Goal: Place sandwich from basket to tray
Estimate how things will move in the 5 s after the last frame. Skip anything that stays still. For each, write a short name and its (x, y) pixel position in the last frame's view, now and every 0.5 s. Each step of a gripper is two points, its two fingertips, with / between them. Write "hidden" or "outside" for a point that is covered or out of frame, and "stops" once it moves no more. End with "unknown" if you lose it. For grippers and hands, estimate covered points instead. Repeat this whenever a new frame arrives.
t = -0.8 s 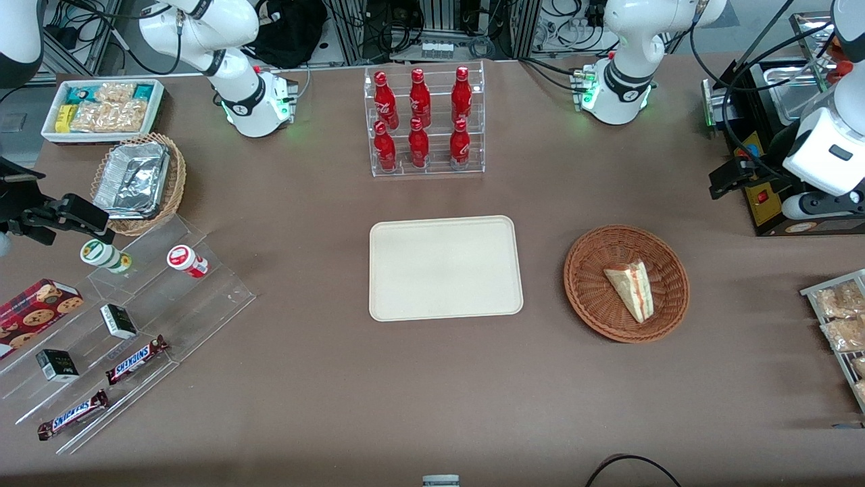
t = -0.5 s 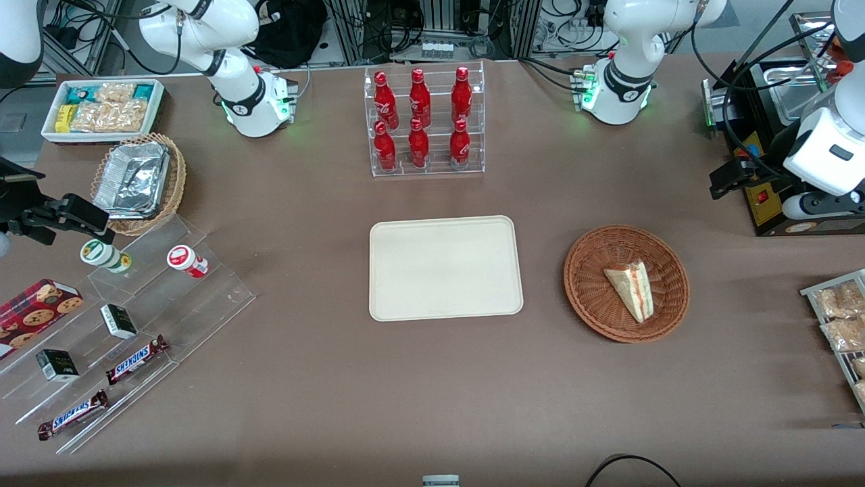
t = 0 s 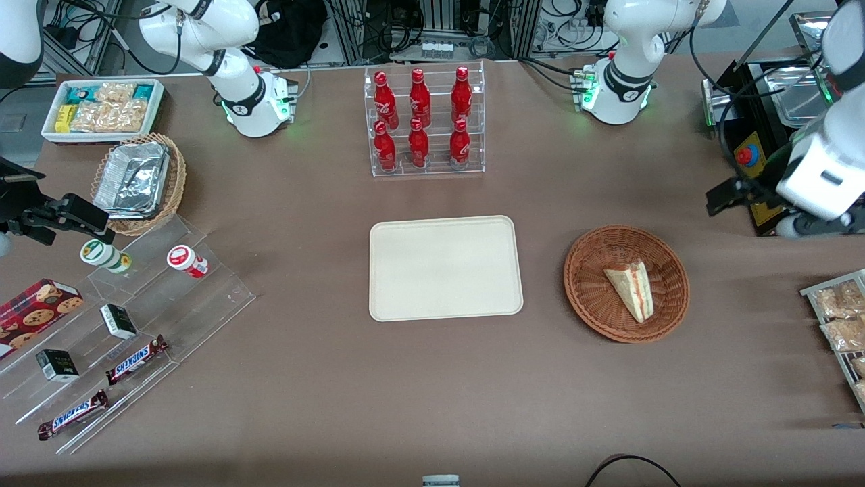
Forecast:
triangular sandwich: (631, 289) (631, 289) (631, 289) (631, 289) (631, 292) (635, 290) (581, 276) (498, 268) (441, 263) stops
gripper: (711, 211)/(764, 204) (669, 269)/(711, 256) (637, 275)/(671, 260) (623, 283)/(654, 268) (618, 291)/(638, 282) (640, 286)/(651, 281) (575, 264)/(583, 261) (474, 250)/(480, 249) (438, 251)/(444, 251) (441, 253)/(450, 253) (432, 258)/(467, 255)

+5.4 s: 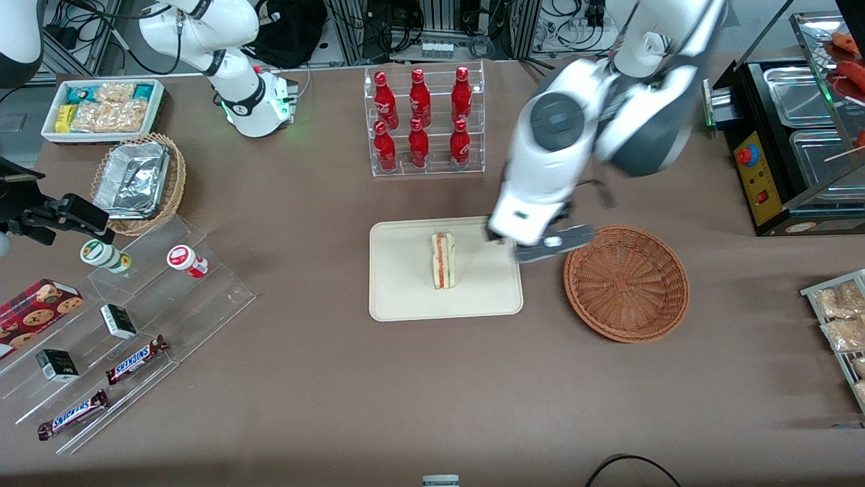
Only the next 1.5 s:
gripper: (504, 241)/(548, 227) (609, 227)/(658, 210) (678, 191)/(732, 183) (708, 158)/(765, 151)

